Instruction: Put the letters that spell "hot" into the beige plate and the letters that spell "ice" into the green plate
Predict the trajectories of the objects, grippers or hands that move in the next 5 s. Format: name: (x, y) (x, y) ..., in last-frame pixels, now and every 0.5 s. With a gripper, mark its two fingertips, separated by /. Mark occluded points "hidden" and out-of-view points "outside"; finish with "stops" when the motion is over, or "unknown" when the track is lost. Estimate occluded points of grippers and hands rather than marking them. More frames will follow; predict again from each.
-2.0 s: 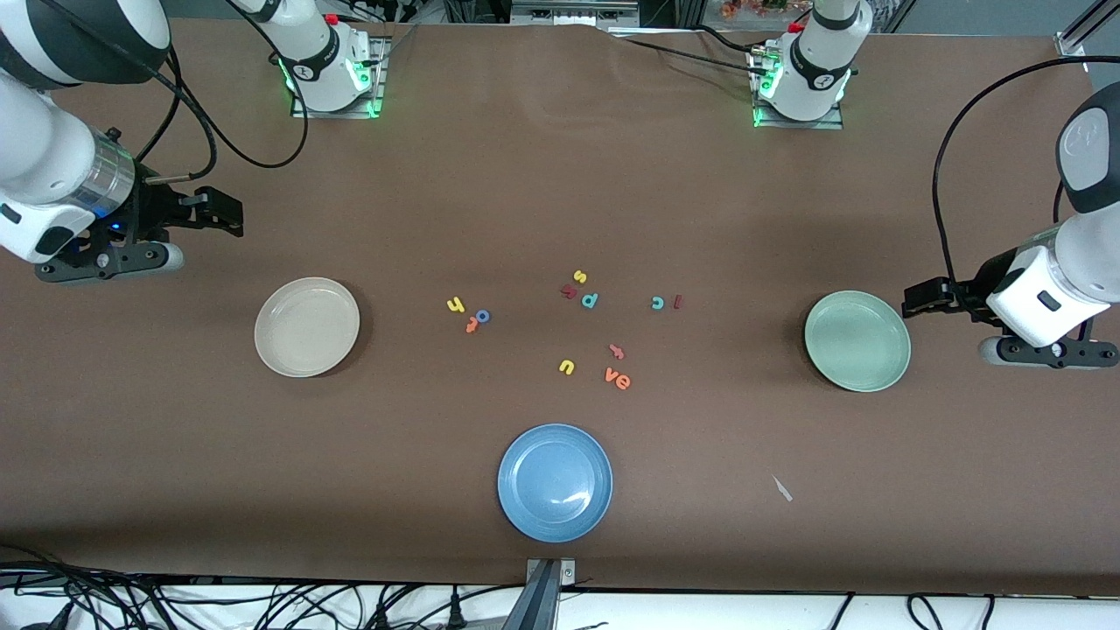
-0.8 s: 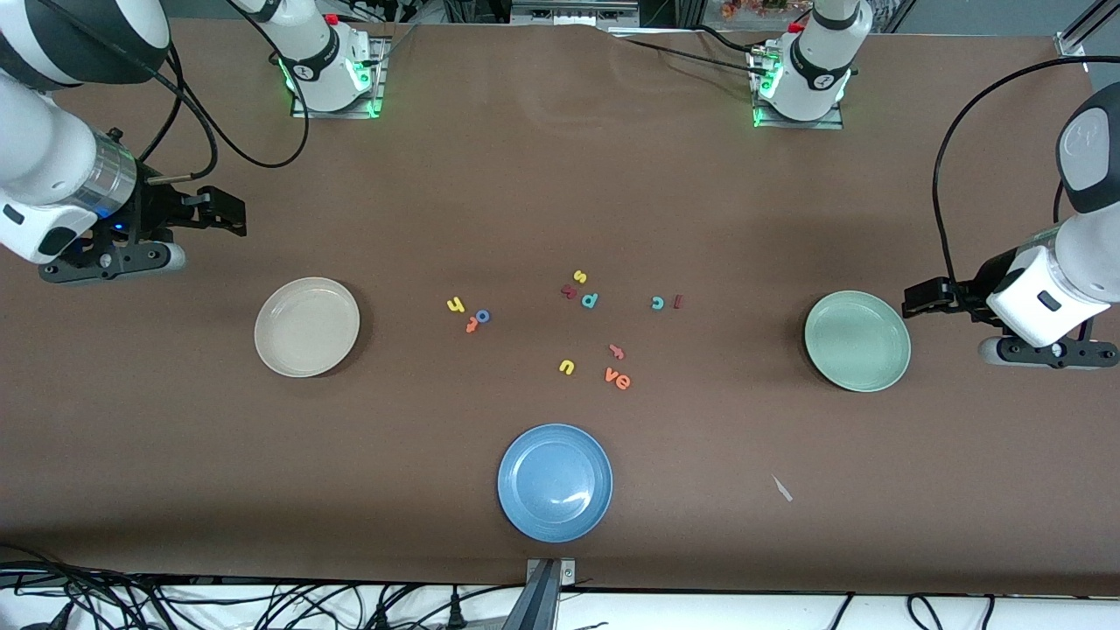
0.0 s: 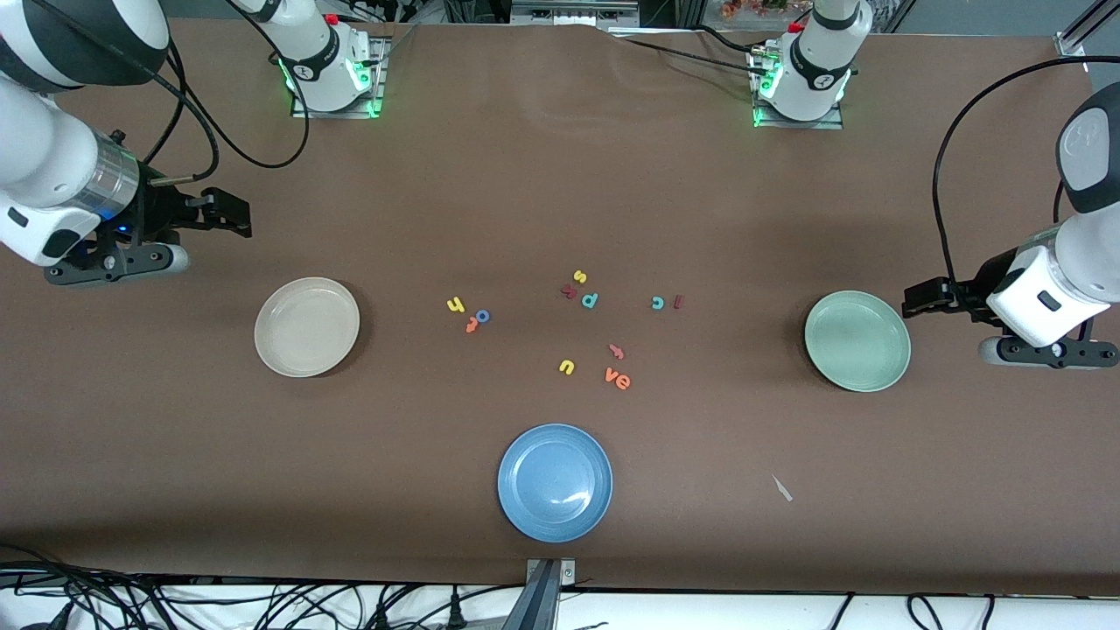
robot's left gripper: (906, 311)/(969, 315) (906, 311)/(969, 315) (904, 311)/(967, 315) (844, 308)/(904, 317) (739, 307)/(793, 313) (690, 310)/(736, 314) (674, 302)/(703, 303) (666, 303)/(691, 305) (673, 304)/(684, 305) (690, 308)/(693, 308) (809, 309)/(812, 309)
robot's right gripper: (180, 241)/(246, 231) (255, 293)/(312, 290) (355, 317)/(407, 323) (405, 323)/(451, 331) (432, 311)/(477, 304) (427, 310)/(470, 296) (436, 315)/(475, 301) (437, 313)/(472, 301) (443, 313)/(462, 306) (439, 314)/(451, 311) (374, 317)/(388, 313)

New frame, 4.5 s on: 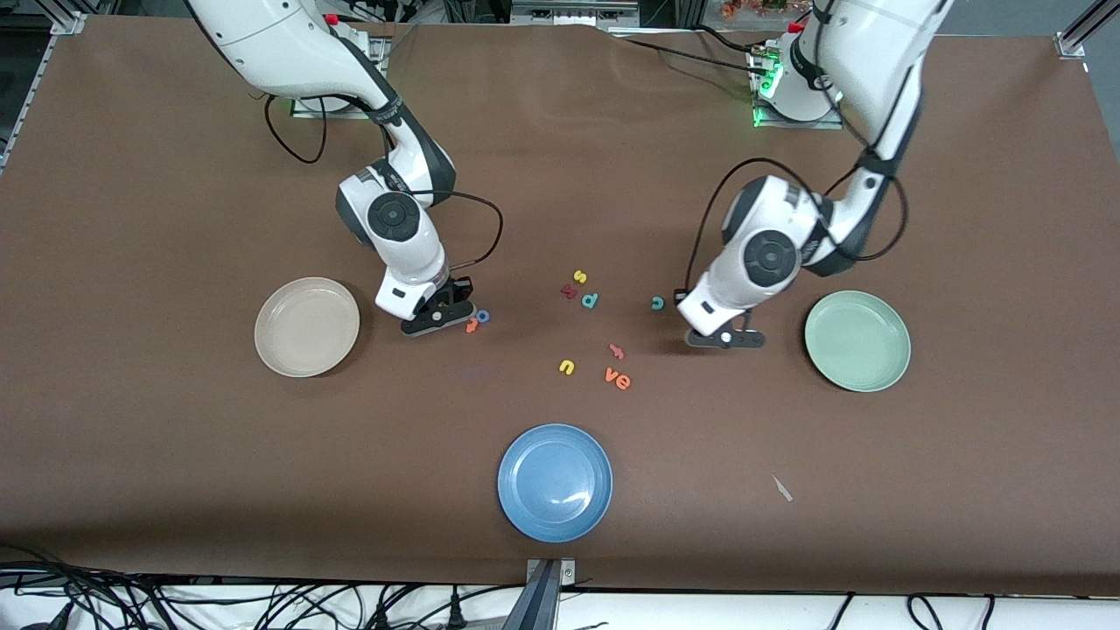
robot's left gripper: (693, 308)/(697, 308) (815, 310)/(818, 310) (856, 322)/(859, 323) (838, 330)/(869, 339) (742, 326)/(792, 317) (644, 371)/(679, 342) (608, 389)/(637, 359) (613, 388)/(629, 371) (612, 385)/(628, 370) (615, 383)/(624, 375) (655, 388)/(664, 380)
robot's right gripper: (438, 315)/(450, 311) (370, 316)/(384, 313) (271, 318)/(286, 314) (279, 315)/(307, 308) (374, 322)/(402, 321) (431, 322)/(455, 331) (461, 324)/(483, 334) (462, 324)/(483, 334) (466, 327)/(481, 334) (461, 334)/(469, 337) (349, 340)/(359, 341)

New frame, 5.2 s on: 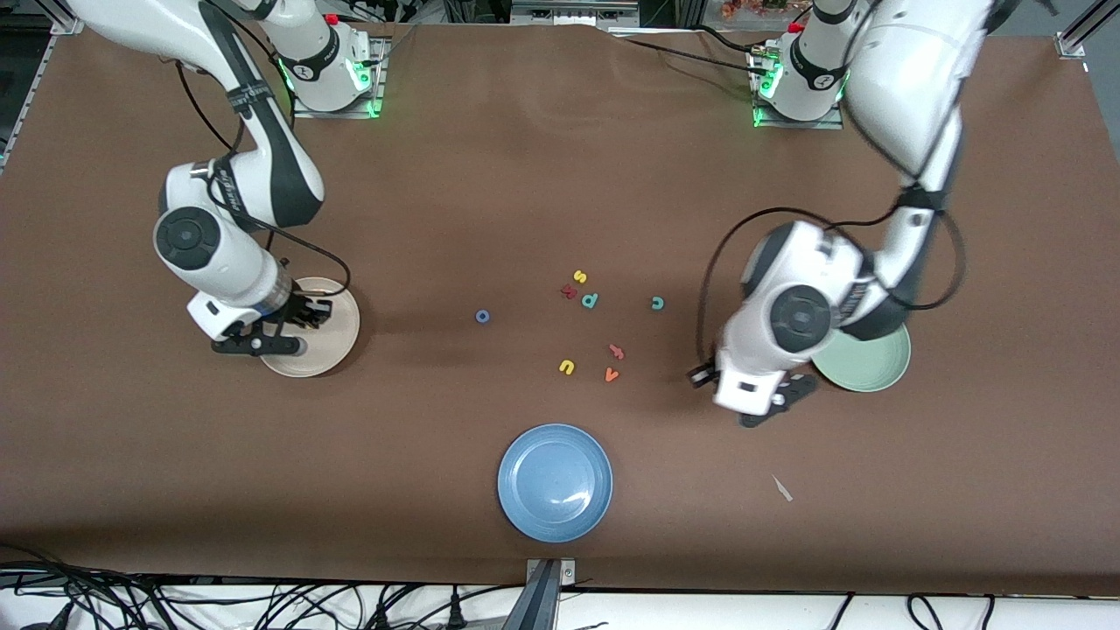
blue letter o: (483, 317) (483, 317) (483, 317) (483, 317) hidden hidden hidden hidden hidden hidden (343, 313)
robot's left gripper: (704, 372)/(715, 365) (821, 339)/(834, 338) (832, 334)/(846, 335) (815, 338)/(855, 341) (735, 325)/(782, 320) (658, 317)/(701, 309) (652, 307)/(687, 299) (645, 305)/(679, 298) (649, 304)/(672, 299) (656, 305)/(666, 303) (700, 321)/(711, 319)
robot's right gripper: (306, 324)/(316, 324) (300, 307)/(323, 308) (363, 305)/(384, 310) (449, 304)/(470, 311) (466, 313)/(486, 321) (475, 314)/(494, 322) (478, 316)/(489, 321) (443, 316)/(455, 320) (349, 298)/(364, 299) (306, 292)/(325, 291) (283, 294)/(333, 294)

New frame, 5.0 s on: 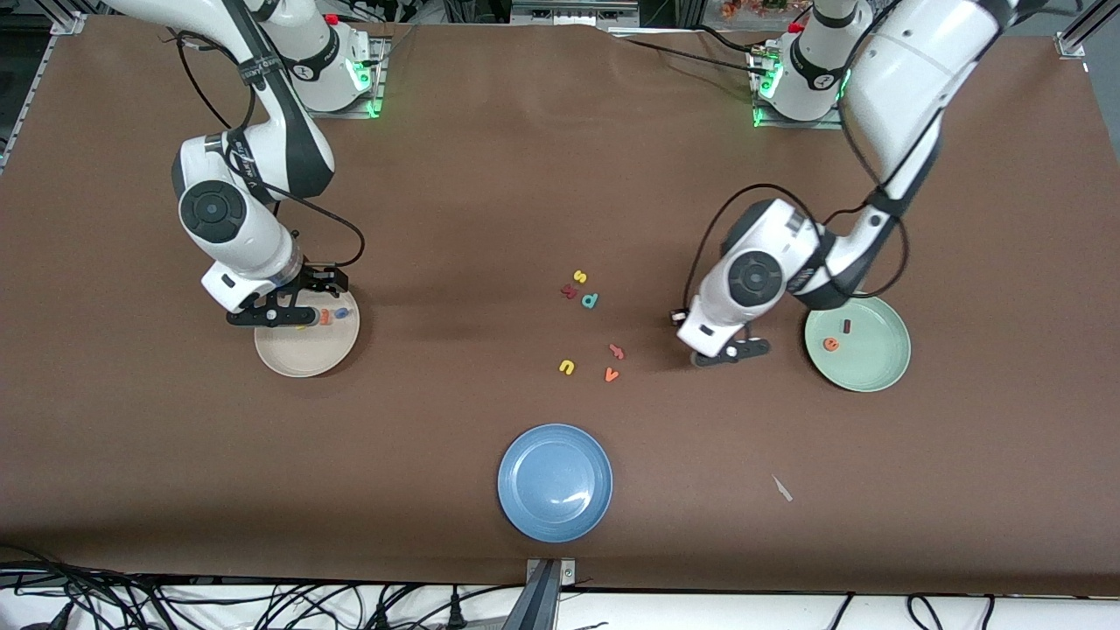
robot's left gripper: (696, 320)/(706, 318) (814, 328)/(826, 328) (889, 337)/(900, 339) (874, 347)/(905, 353) (899, 328)/(959, 339) (903, 321)/(970, 335) (917, 323)/(983, 332) (914, 336)/(982, 341) (928, 326)/(996, 329) (923, 323)/(990, 326) (920, 322)/(988, 325)
robot's right gripper: (284, 294)/(333, 293) (252, 292)/(308, 293) (185, 257)/(250, 247) (147, 251)/(214, 239) (137, 248)/(205, 237) (131, 247)/(200, 236) (141, 245)/(208, 234) (131, 242)/(200, 233) (123, 236)/(192, 228) stops

